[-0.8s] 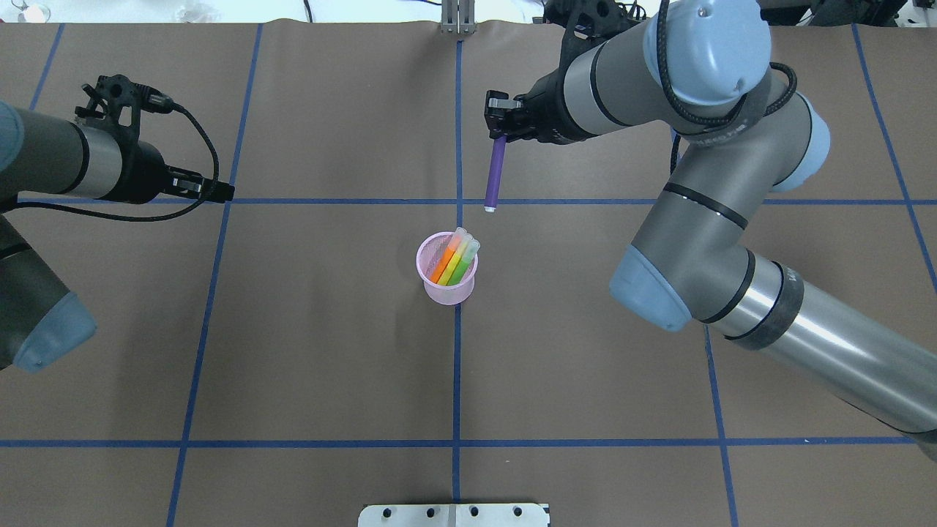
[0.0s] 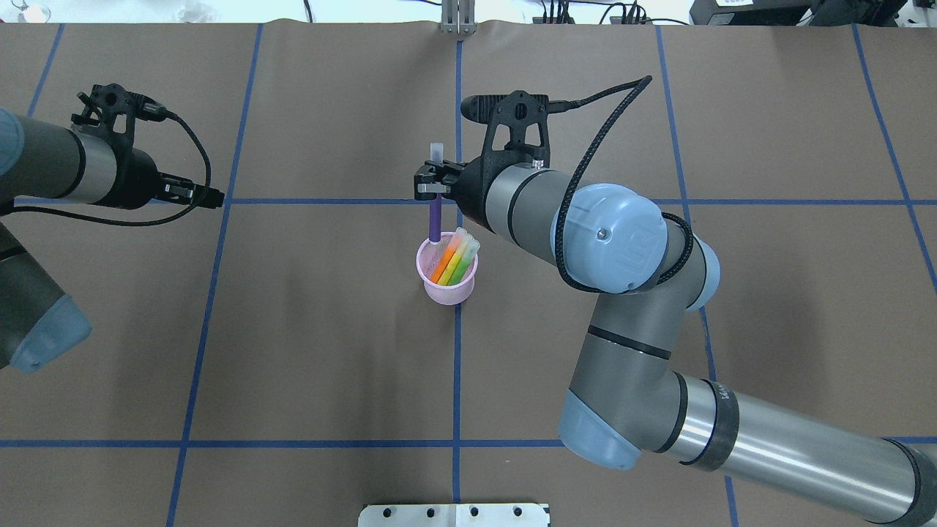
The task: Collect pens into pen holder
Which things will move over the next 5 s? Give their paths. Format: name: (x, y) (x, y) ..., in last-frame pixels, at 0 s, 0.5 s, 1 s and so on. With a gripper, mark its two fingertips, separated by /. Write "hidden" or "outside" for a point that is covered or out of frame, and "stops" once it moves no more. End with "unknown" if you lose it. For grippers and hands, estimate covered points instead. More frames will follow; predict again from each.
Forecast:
purple highlighter pen: (435, 195) (440, 208) (439, 222) (439, 233) (437, 244) (435, 255) stops
robot's left gripper: (187, 190)/(222, 200) (185, 192)/(220, 202) (185, 193)/(221, 202) (184, 194)/(220, 203) (183, 193)/(220, 203) (161, 177)/(197, 185) (85, 130)/(136, 147) outside/(30, 122) outside outside outside
robot's right gripper: (427, 169)/(438, 168) (430, 184)/(441, 182) (429, 201)/(440, 198) (428, 211)/(438, 208) (408, 214)/(456, 203) (418, 202)/(478, 188) (566, 148)/(622, 138) (784, 156)/(833, 139) outside outside outside

